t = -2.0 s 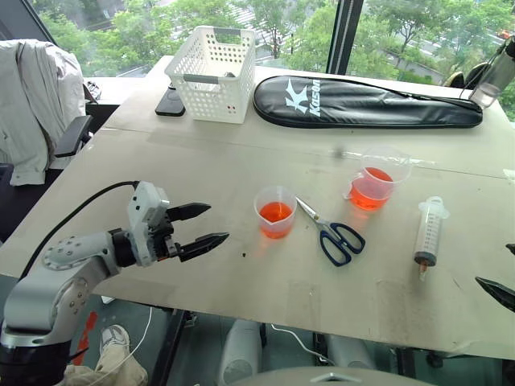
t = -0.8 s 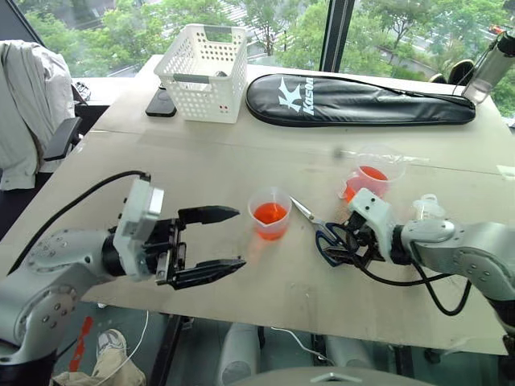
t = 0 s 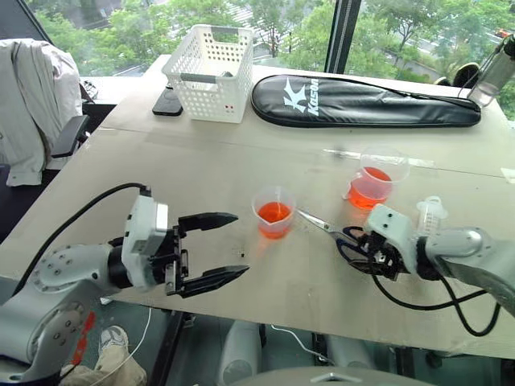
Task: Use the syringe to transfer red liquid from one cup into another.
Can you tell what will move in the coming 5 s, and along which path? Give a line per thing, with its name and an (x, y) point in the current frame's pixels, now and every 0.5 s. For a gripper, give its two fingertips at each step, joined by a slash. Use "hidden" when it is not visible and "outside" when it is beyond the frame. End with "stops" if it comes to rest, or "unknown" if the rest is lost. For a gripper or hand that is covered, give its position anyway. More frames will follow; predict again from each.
blue-handled scissors: (344, 239) (415, 244) (513, 240) (487, 247) stops
large clear syringe: (429, 235) (429, 235) (425, 233) (425, 233) (425, 233) (425, 233) (425, 233) (424, 174) (423, 102) (396, 96) (384, 132)
left gripper: (239, 217)/(249, 267) (244, 212)/(253, 261) (256, 203)/(262, 252) (254, 199)/(265, 245) (268, 189)/(278, 237) (270, 197)/(281, 245) (270, 199)/(282, 247) (268, 191)/(281, 238) (266, 181)/(280, 227) (264, 163)/(281, 204) (279, 123)/(301, 155)
right gripper: (348, 262)/(354, 236) (418, 278)/(426, 254) outside (485, 258)/(480, 247) (434, 195)/(443, 194) (414, 199)/(424, 200) (413, 219)/(422, 216) (412, 160)/(425, 158) (411, 86)/(430, 87) (380, 90)/(410, 87) (370, 127)/(397, 123)

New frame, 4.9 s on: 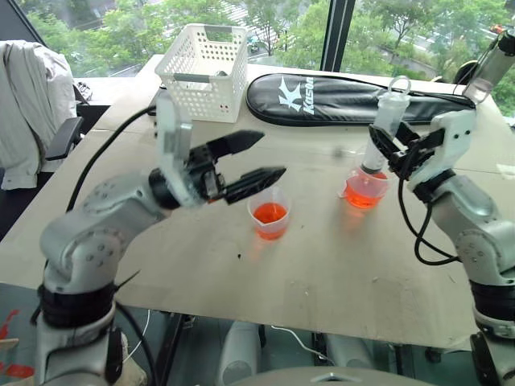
large clear syringe: (385, 131) (380, 135) (376, 137) (372, 138) (375, 136) (378, 138) (379, 139) (378, 140) (376, 139) stops
left gripper: (265, 133)/(286, 169) (334, 79)/(359, 101) (366, 86)/(378, 101) (382, 89)/(390, 99) (386, 91)/(391, 97) (390, 91)/(396, 97) (391, 91)/(397, 96) (391, 90)/(396, 96) (389, 89)/(395, 94) (347, 103)/(364, 115) (360, 117)/(381, 135)
right gripper: (370, 126)/(398, 121) (367, 130)/(393, 127) (363, 132)/(389, 128) (360, 133)/(387, 128) (362, 132)/(388, 128) (365, 134)/(391, 131) stops

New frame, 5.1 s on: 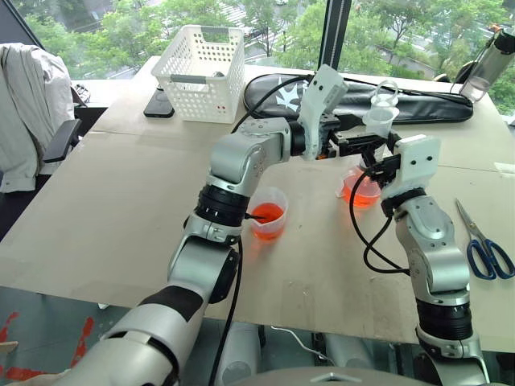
large clear syringe: (374, 135) (382, 119) (371, 94) (316, 101) (278, 148) (273, 153) (273, 157) (270, 166) (269, 162) (270, 149) (268, 152)
left gripper: (365, 120)/(387, 139) (339, 104)/(362, 121) (283, 91)/(307, 103) (243, 91)/(267, 104) (250, 90)/(267, 105) (270, 101)/(276, 109) (269, 111)/(275, 118) (266, 123)/(271, 130) (256, 122)/(264, 131) (231, 116)/(250, 136) (259, 132)/(279, 153)
right gripper: (361, 136)/(389, 132) (367, 123)/(397, 117) (353, 95)/(386, 93) (298, 104)/(327, 97) (262, 156)/(283, 142) (258, 160)/(278, 144) (258, 164)/(278, 148) (255, 169)/(275, 152) (253, 165)/(274, 148) (253, 152)/(276, 135) (253, 160)/(274, 137)

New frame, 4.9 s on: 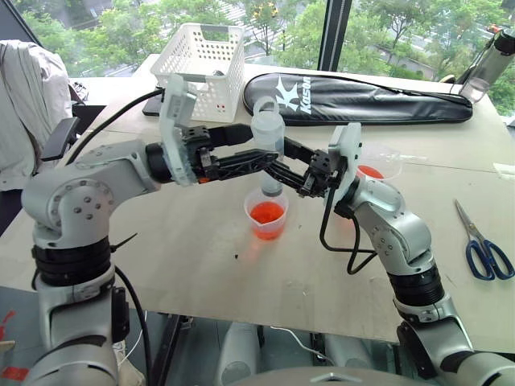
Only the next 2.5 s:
large clear syringe: (270, 152) (264, 154) (205, 138) (184, 170) (211, 205) (229, 214)
left gripper: (259, 131)/(279, 154) (256, 133)/(277, 148) (200, 117)/(217, 123) (187, 151)/(197, 155) (220, 189)/(226, 194) (230, 194)/(237, 199)
right gripper: (255, 157)/(276, 138) (242, 173)/(266, 135) (278, 183)/(300, 140) (347, 221)/(365, 176) (375, 254)/(392, 205) (377, 262)/(394, 214)

